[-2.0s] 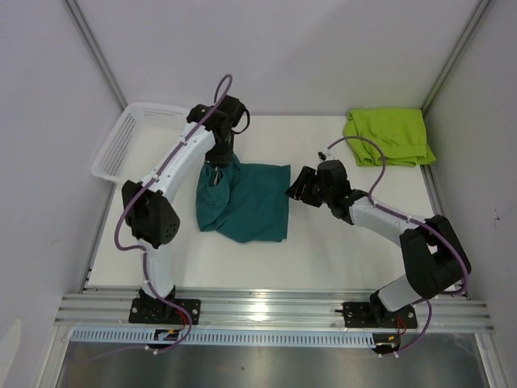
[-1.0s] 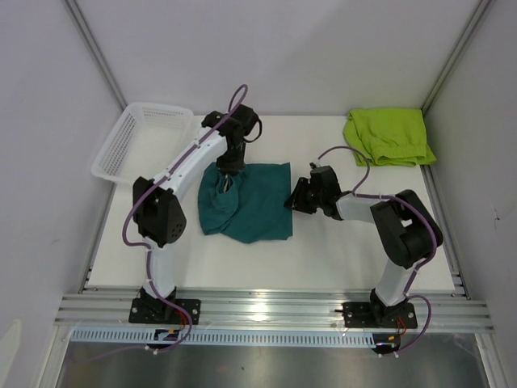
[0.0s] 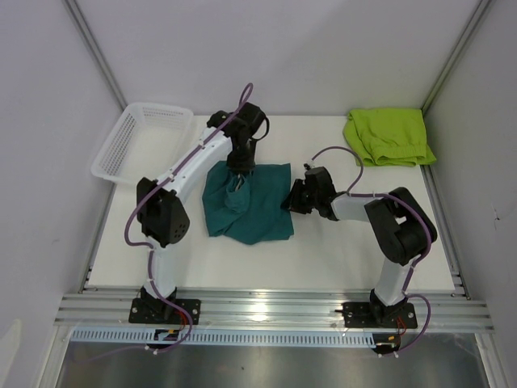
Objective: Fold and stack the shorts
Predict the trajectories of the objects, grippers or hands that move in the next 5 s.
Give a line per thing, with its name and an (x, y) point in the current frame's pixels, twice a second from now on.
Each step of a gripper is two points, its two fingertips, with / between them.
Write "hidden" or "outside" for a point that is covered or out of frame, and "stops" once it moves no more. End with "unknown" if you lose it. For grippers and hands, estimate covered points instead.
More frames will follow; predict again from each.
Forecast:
teal shorts: (248, 202) (248, 202) (247, 202) (246, 202) (246, 202) (245, 203) (245, 203) (241, 204) (239, 205) (240, 208) (243, 208)
robot's left gripper: (243, 176)/(244, 176) (242, 177)/(252, 178) (256, 183)/(281, 184) (225, 178)/(251, 177) (223, 197)/(251, 202) (228, 199)/(256, 204) (226, 197)/(254, 202) (221, 200)/(249, 205) (212, 201)/(240, 203) (208, 205)/(236, 206) (213, 205)/(240, 206)
robot's right gripper: (282, 206)/(285, 207) (281, 206)/(285, 207) (282, 203)/(288, 206) (285, 193)/(294, 197) (276, 182)/(284, 185) (270, 184)/(278, 188) (263, 188)/(270, 192) (259, 190)/(261, 191) (259, 192)/(259, 192) (266, 200)/(266, 200) (269, 206)/(274, 208)

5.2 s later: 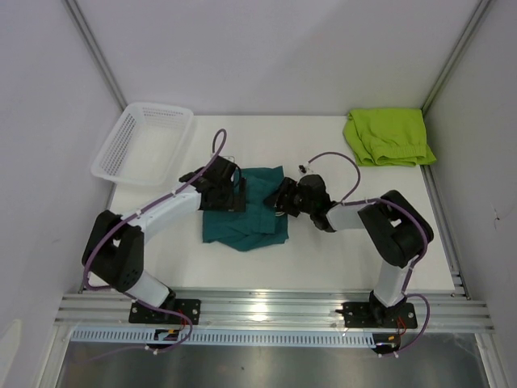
teal shorts: (245, 208) (249, 207) (249, 207) (250, 206) (249, 206) (248, 205) (260, 187) (285, 159) (309, 140) (341, 127) (359, 119)
robot's left gripper: (215, 207)/(241, 208) (214, 211)/(241, 212) (218, 212)/(244, 214) (225, 218)/(250, 222) (229, 219)/(254, 225) (231, 221)/(255, 227) (234, 221)/(258, 227) (234, 217)/(258, 223) (234, 221)/(259, 227) (239, 215)/(264, 220) (240, 214)/(265, 219)
robot's right gripper: (265, 201)/(276, 206) (275, 196)/(287, 202) (285, 201)/(298, 208) (276, 204)/(287, 211) (262, 204)/(271, 210) (259, 206)/(262, 208) (274, 184)/(277, 186) (299, 158)/(301, 159) (318, 135)/(321, 136) (351, 118)/(353, 119) (367, 107)/(368, 109)

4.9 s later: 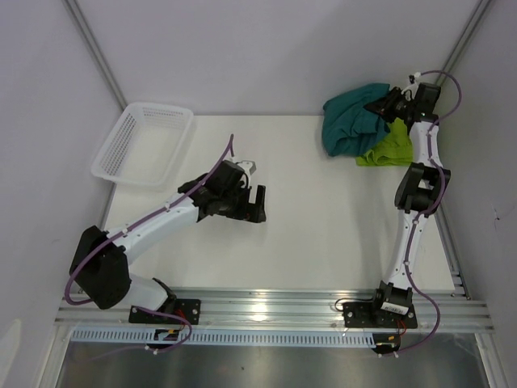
teal shorts: (355, 120) (373, 117) (379, 121) (381, 129) (382, 136) stops
robot's right gripper: (365, 108)/(367, 110) (389, 103)/(390, 105) (393, 109)/(393, 111) (397, 131)/(398, 134) (396, 134)/(404, 148) (402, 126)/(413, 144) (419, 136)/(431, 157) (420, 153)/(428, 176) (394, 157)/(396, 180) (391, 158)/(391, 181) (398, 143)/(398, 165)

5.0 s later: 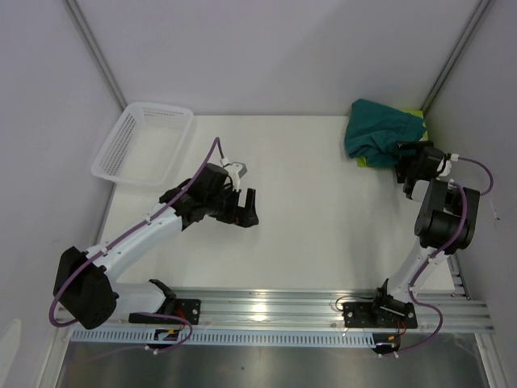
robot's left gripper: (233, 215)/(257, 221) (234, 215)/(257, 221) (234, 215)/(257, 221) (234, 215)/(257, 221) (234, 215)/(257, 221) (234, 215)/(257, 221) (234, 215)/(257, 221) (233, 215)/(257, 221) (233, 214)/(256, 221) (231, 212)/(254, 219) (211, 200)/(237, 206)
robot's right gripper: (398, 143)/(398, 165) (397, 139)/(397, 161) (396, 141)/(396, 159) (401, 141)/(401, 141) (411, 126)/(411, 126) (414, 141)/(414, 141) (415, 141)/(422, 161) (410, 102)/(414, 119) (377, 125)/(377, 139) (383, 106)/(384, 125) (365, 109)/(378, 120)

